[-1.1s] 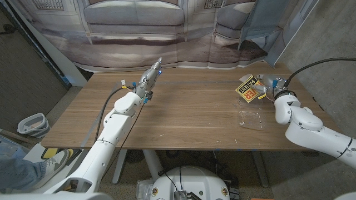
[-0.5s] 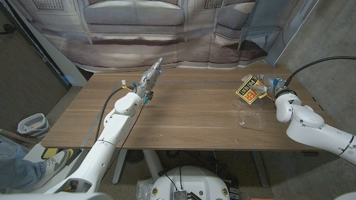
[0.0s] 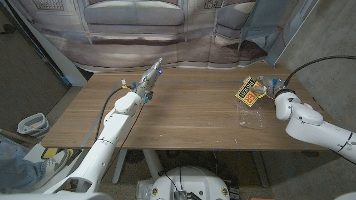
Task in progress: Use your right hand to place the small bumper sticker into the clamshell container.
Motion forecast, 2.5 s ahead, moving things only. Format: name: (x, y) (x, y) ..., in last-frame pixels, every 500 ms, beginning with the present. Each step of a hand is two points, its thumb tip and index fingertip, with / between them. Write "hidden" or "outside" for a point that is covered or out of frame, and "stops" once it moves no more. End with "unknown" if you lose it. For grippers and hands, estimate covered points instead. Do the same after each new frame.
yellow bumper sticker: (250, 91) (248, 94) (249, 103) (250, 106) stops
right robot hand: (249, 88)/(249, 85) (249, 89)/(248, 79) (250, 88)/(253, 80) (250, 88)/(255, 79) (249, 86)/(254, 78) (248, 85)/(254, 77)

